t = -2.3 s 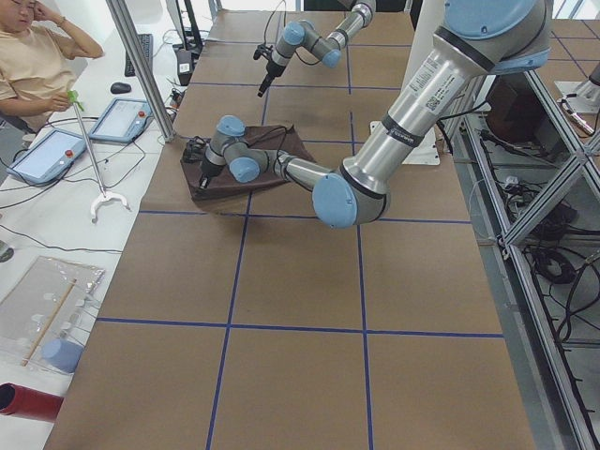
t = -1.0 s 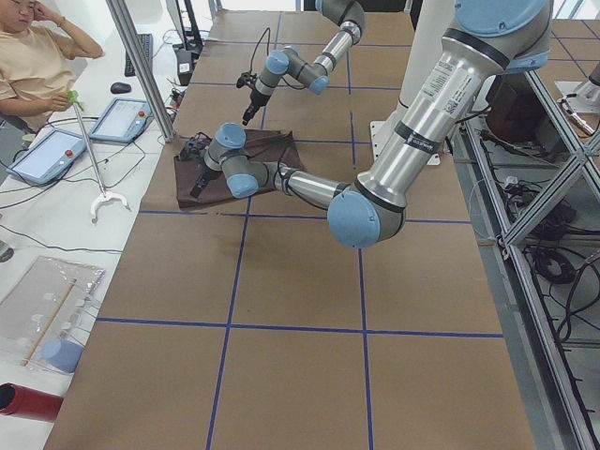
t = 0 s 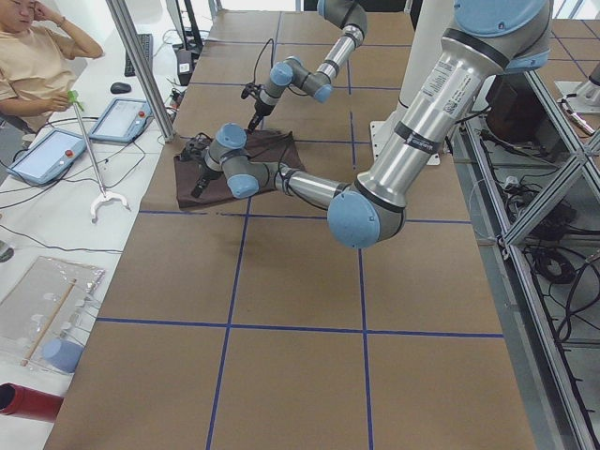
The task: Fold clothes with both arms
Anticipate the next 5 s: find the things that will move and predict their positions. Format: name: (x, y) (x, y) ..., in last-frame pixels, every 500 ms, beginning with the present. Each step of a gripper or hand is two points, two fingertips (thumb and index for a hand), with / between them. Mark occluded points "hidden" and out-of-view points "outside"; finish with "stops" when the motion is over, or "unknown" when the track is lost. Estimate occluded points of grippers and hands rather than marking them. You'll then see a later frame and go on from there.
dark brown T-shirt: (236, 168) (236, 168) (236, 168) (241, 164) (262, 151) (279, 140) (284, 135) stops
robot's left gripper: (195, 195)/(206, 178) (195, 196)/(207, 178) (196, 196)/(207, 179) (197, 196)/(208, 178) (198, 194)/(209, 177) (201, 192)/(211, 174) (203, 191)/(213, 173) stops
robot's right gripper: (249, 133)/(254, 127) (251, 135)/(256, 129) (253, 135)/(256, 130) (254, 132)/(254, 132) (277, 121)/(277, 120) (307, 111)/(307, 110) (310, 109)/(310, 107) (317, 109)/(317, 98) (336, 119)/(331, 105) (340, 123)/(337, 114) (340, 120)/(340, 119)

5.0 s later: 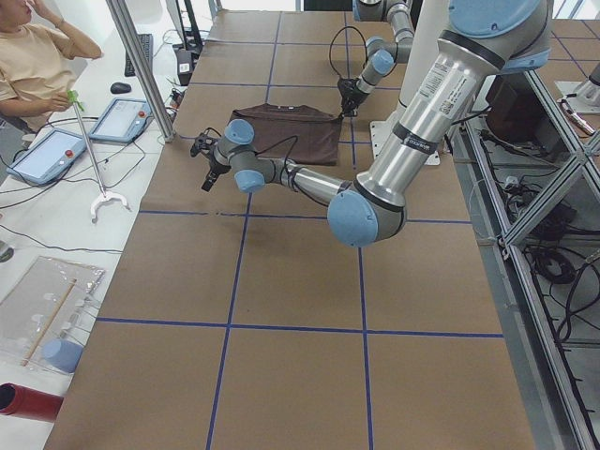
robot's left gripper: (205, 189)/(215, 171) (205, 189)/(216, 171) (206, 189)/(216, 171) (206, 189)/(216, 171) (207, 189)/(217, 171) (208, 189)/(218, 171) (208, 189)/(219, 171) (210, 189)/(221, 171) (212, 184)/(222, 166) (247, 167)/(253, 147) (305, 160)/(304, 139)
robot's right gripper: (340, 120)/(340, 119) (339, 115)/(339, 115) (343, 113)/(343, 112) (345, 115)/(345, 105) (339, 114)/(337, 100) (338, 114)/(336, 100) (334, 114)/(332, 99) (329, 108)/(327, 94) (318, 100)/(317, 86) (315, 90)/(316, 82) (312, 81)/(317, 78)

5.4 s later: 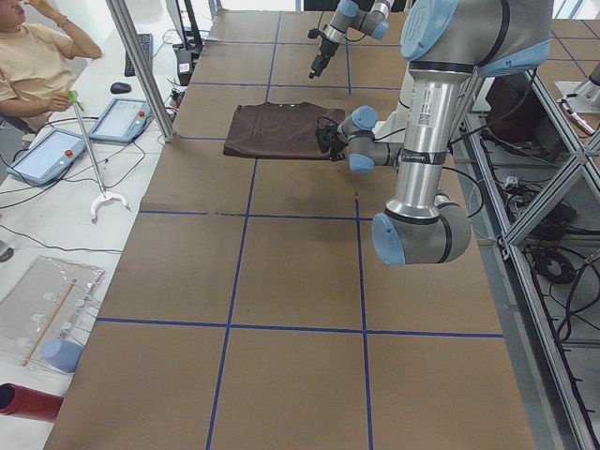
human hand on the right: (28, 7)/(21, 1) (24, 7)/(16, 1) (27, 7)/(19, 1) (28, 7)/(21, 1) (28, 7)/(21, 1) (28, 7)/(21, 2) (29, 8)/(22, 2) (29, 10)/(23, 4) (30, 16)/(23, 8) stops
robot's left gripper: (329, 159)/(323, 141) (340, 158)/(336, 145) (342, 159)/(337, 147) (341, 155)/(338, 147) (341, 156)/(338, 147) (338, 150)/(338, 150) (338, 148)/(338, 148) stops
robot's right gripper: (310, 80)/(317, 78) (310, 80)/(316, 78) (310, 80)/(316, 78) (310, 80)/(316, 78) (310, 80)/(316, 78) (312, 82)/(318, 81) (316, 97)/(323, 95) (322, 110)/(329, 107) (324, 112)/(331, 108) stops

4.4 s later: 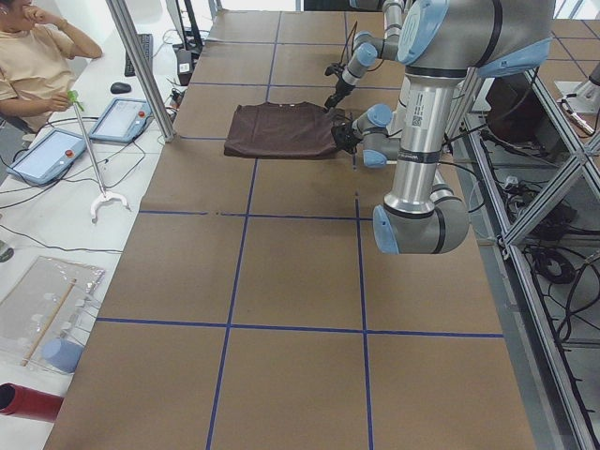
dark brown T-shirt: (286, 131) (286, 131) (286, 131) (286, 131) (293, 132) (303, 133) (311, 135) (308, 138) (305, 141) stops
robot's left gripper: (338, 145)/(338, 145) (339, 145)/(338, 145) (339, 145)/(338, 145) (339, 145)/(339, 144) (339, 141)/(339, 140) (347, 112)/(347, 112) (357, 102)/(357, 101) (341, 109)/(341, 109) (314, 117)/(314, 117) (296, 133)/(296, 133) (290, 144)/(290, 144)
robot's right gripper: (325, 113)/(332, 108) (325, 114)/(332, 109) (325, 114)/(332, 110) (328, 113)/(328, 113) (327, 112)/(327, 112) (335, 104)/(336, 104) (352, 92)/(352, 92) (338, 99)/(338, 98) (318, 103)/(319, 103) (305, 111)/(305, 110) (296, 117)/(297, 117)

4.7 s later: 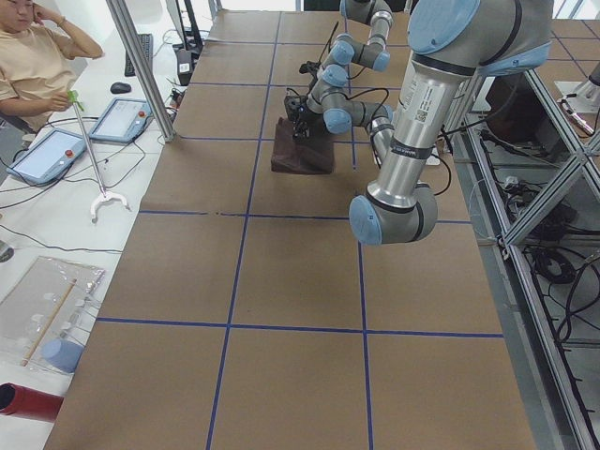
robot's left gripper: (294, 137)/(294, 136) (288, 148)/(288, 147) (285, 151)/(285, 150) (283, 153)/(283, 153) (278, 159)/(277, 151) (271, 162)/(271, 143) (274, 163)/(274, 145) (295, 166)/(296, 150) (308, 168)/(310, 153) (302, 161)/(303, 146) (292, 162)/(293, 147)
robot's right gripper: (301, 113)/(301, 113) (295, 120)/(295, 120) (293, 120)/(293, 120) (292, 120)/(293, 119) (289, 119)/(297, 113) (299, 121)/(304, 111) (300, 120)/(300, 107) (286, 107)/(287, 96) stops

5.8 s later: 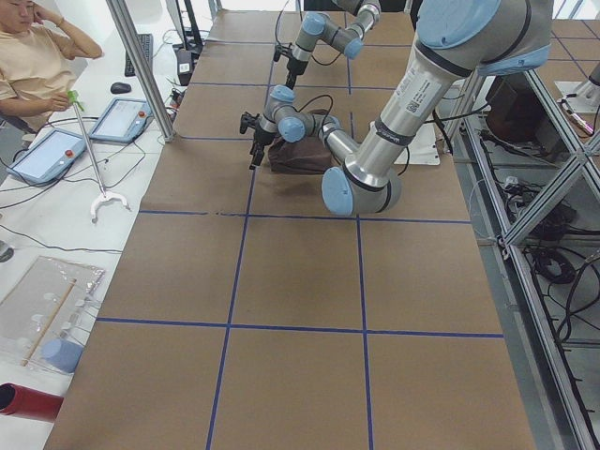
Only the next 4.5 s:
robot's left gripper: (251, 169)/(252, 155) (233, 161)/(240, 146) (232, 162)/(241, 145) (233, 162)/(241, 146) (233, 164)/(242, 148) (233, 165)/(242, 149) stops
robot's right gripper: (284, 101)/(286, 91) (289, 107)/(292, 97) (291, 120)/(294, 106) (291, 133)/(294, 116) (297, 136)/(298, 119) (294, 130)/(294, 124) (279, 116)/(279, 116) (266, 121)/(266, 114) (266, 125)/(266, 109) (285, 124)/(284, 110)

